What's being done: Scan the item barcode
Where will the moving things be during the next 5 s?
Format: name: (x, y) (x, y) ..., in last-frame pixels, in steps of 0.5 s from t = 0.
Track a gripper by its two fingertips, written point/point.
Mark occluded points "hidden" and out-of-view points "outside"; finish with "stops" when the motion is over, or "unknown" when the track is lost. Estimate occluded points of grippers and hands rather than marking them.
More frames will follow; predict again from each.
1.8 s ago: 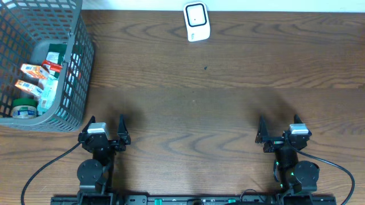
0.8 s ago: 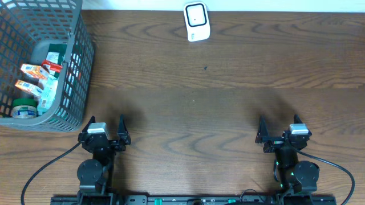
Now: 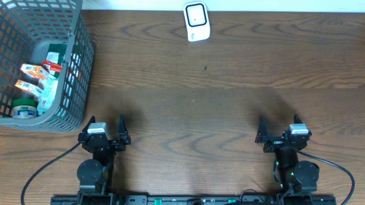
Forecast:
robot's left gripper: (95, 118)/(121, 116) (95, 118)/(121, 116) (95, 118)/(121, 116) (98, 119)/(122, 116) (88, 99)/(116, 94) (68, 56)/(99, 45) (15, 63)/(45, 46) (11, 67)/(38, 50) (25, 74)/(48, 58) (23, 73)/(40, 53) (10, 73)/(22, 49)

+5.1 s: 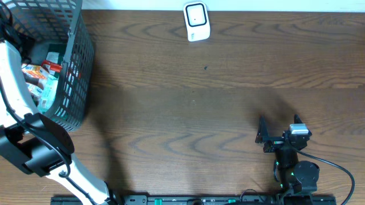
small orange and white box: (34, 71) (34, 71) hidden hidden hidden (108, 56) hidden hidden hidden hidden (176, 96)
robot's left gripper: (11, 72)/(22, 49) (22, 77)/(31, 57) (28, 78)/(36, 60) (38, 78)/(40, 72) (6, 54)/(8, 48) (86, 67)/(92, 62) (151, 95)/(157, 94) (174, 95)/(179, 95) (171, 98)/(180, 98) (165, 99)/(184, 98) (128, 56)/(154, 47)

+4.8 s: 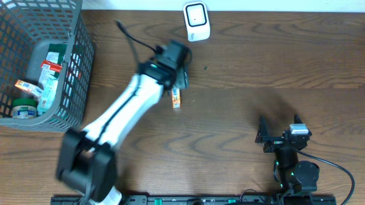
small orange and white box: (29, 88) hidden hidden hidden hidden hidden hidden (36, 46) hidden hidden hidden
robot's left gripper: (158, 80)/(180, 77) (51, 56)/(73, 34) (11, 81)/(26, 57) (18, 89)/(31, 69) (27, 94)/(39, 76) (32, 93)/(39, 82) (17, 75)/(18, 73) (25, 54)/(27, 52) (120, 81)/(123, 80) (145, 92)/(147, 91) (156, 90)/(158, 90)

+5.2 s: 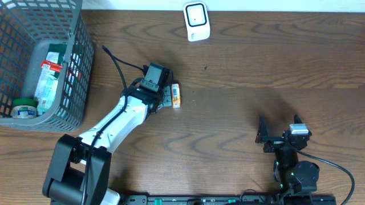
robot's left gripper: (159, 96)/(161, 96) (158, 97)/(160, 97) (157, 101)/(160, 101) (150, 103)/(166, 101) (150, 99)/(164, 97) (154, 98)/(160, 97) (156, 98)/(162, 97) (156, 100)/(167, 98) (151, 93)/(165, 90) (122, 76)/(145, 69) (122, 77)/(146, 70)

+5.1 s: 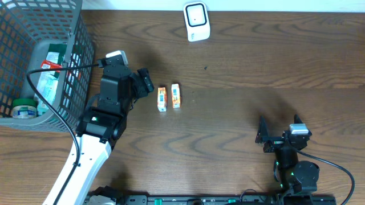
robot's left gripper: (122, 77)/(146, 70) (122, 77)/(146, 70) (122, 77)/(146, 70) (122, 77)/(146, 70) (122, 77)/(146, 70) (122, 77)/(146, 70) (125, 80)/(149, 73) (73, 57)/(106, 46) (3, 58)/(28, 37) (23, 73)/(46, 56) (44, 88)/(64, 75)

